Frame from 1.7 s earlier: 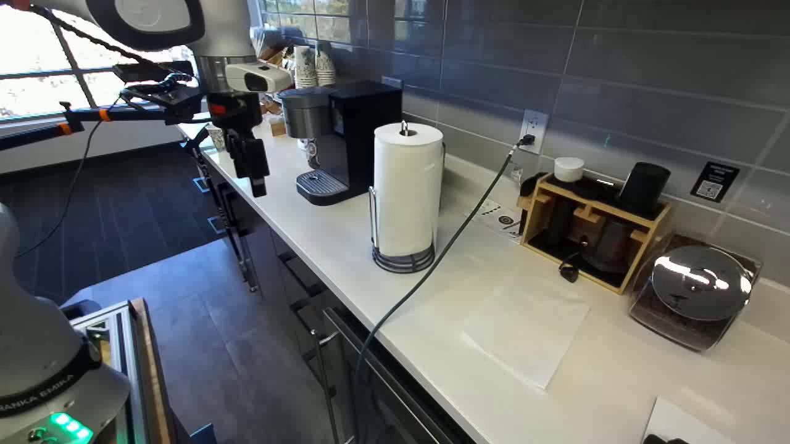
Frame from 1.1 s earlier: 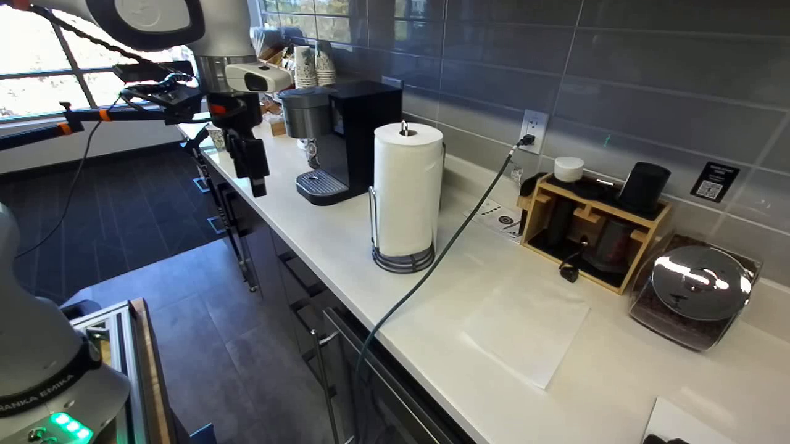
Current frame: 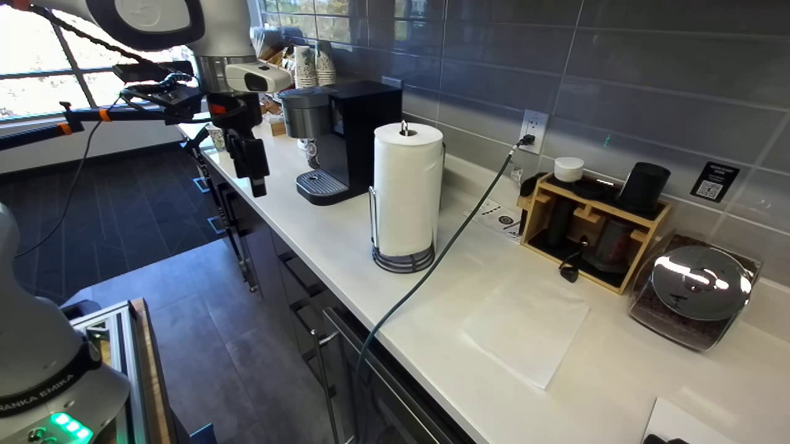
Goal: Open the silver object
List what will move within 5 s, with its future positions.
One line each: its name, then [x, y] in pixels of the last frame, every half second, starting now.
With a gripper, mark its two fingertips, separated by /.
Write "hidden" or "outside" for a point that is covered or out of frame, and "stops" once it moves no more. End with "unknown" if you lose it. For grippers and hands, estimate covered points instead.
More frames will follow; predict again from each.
gripper: [261, 196]/[245, 180] [261, 196]/[245, 180] [294, 172]/[269, 165] [330, 134]/[296, 141] [360, 116]/[330, 135] [357, 102]/[328, 119] [359, 99]/[331, 118] [358, 100]/[338, 125] [363, 107]/[346, 134] [369, 131]/[351, 155] [364, 126]/[348, 152]

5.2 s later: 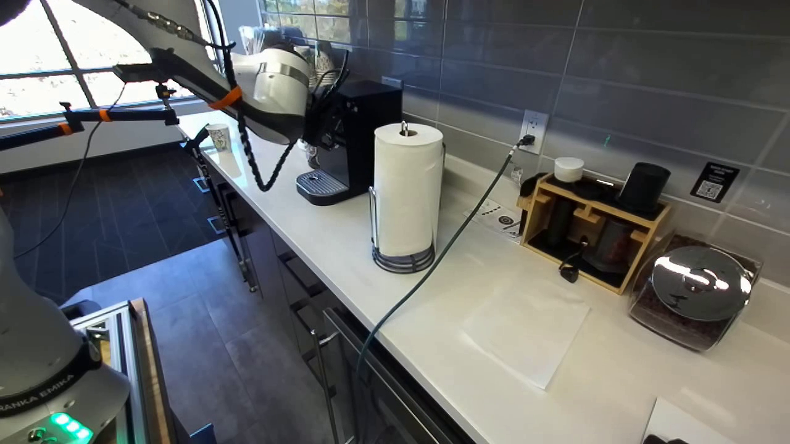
gripper: [360, 117]/[346, 145] [362, 109]/[351, 139] [377, 126]/[368, 154] [383, 124]/[377, 153] [385, 117]/[378, 146] [386, 116]/[379, 146] [399, 112]/[392, 142] [395, 118]/[388, 146] [392, 111]/[387, 140] [395, 111]/[390, 141] [396, 96]/[395, 127]

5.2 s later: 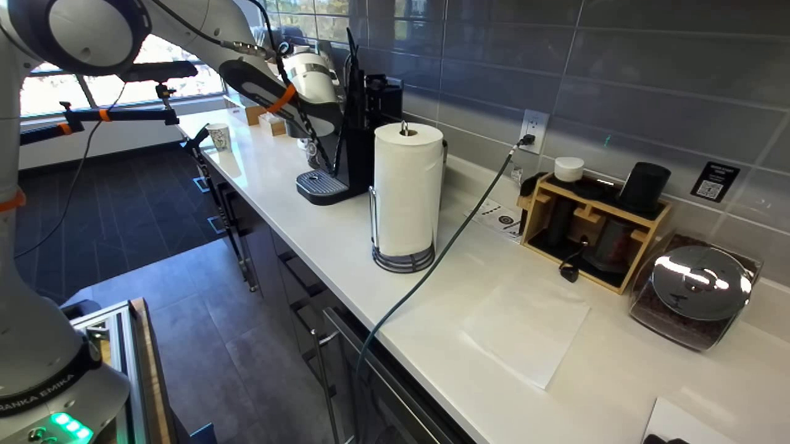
gripper: [397, 88]/[397, 120] [403, 76]/[405, 109] [407, 65]/[409, 99] [400, 75]/[398, 107] [385, 105]/[377, 134] [393, 114]/[384, 144] [396, 115]/[388, 145] [399, 115]/[390, 145] [400, 114]/[392, 143] [402, 108]/[396, 138] [404, 93]/[401, 124]

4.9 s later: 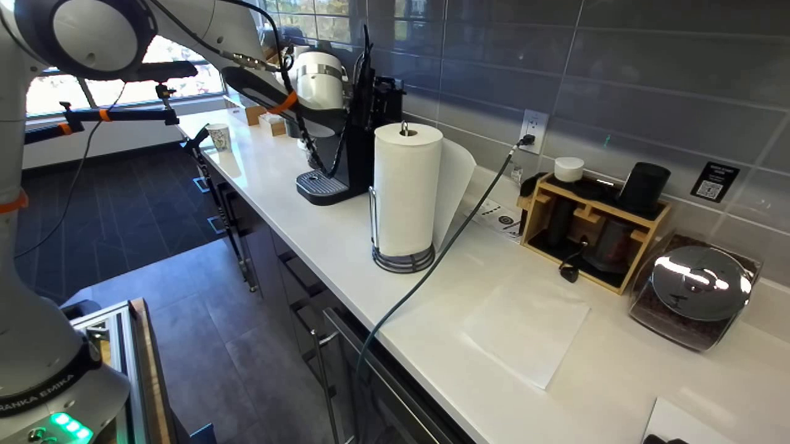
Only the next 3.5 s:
dark metallic hinged lid: hidden [414, 136] [420, 130] [424, 127] stops
gripper: [404, 95]/[400, 126] [412, 86]/[409, 117] [424, 80]/[422, 112] [429, 78]/[427, 109] [433, 79]/[431, 110] [422, 73]/[420, 103] [413, 77]/[409, 108] [394, 75]/[390, 107]

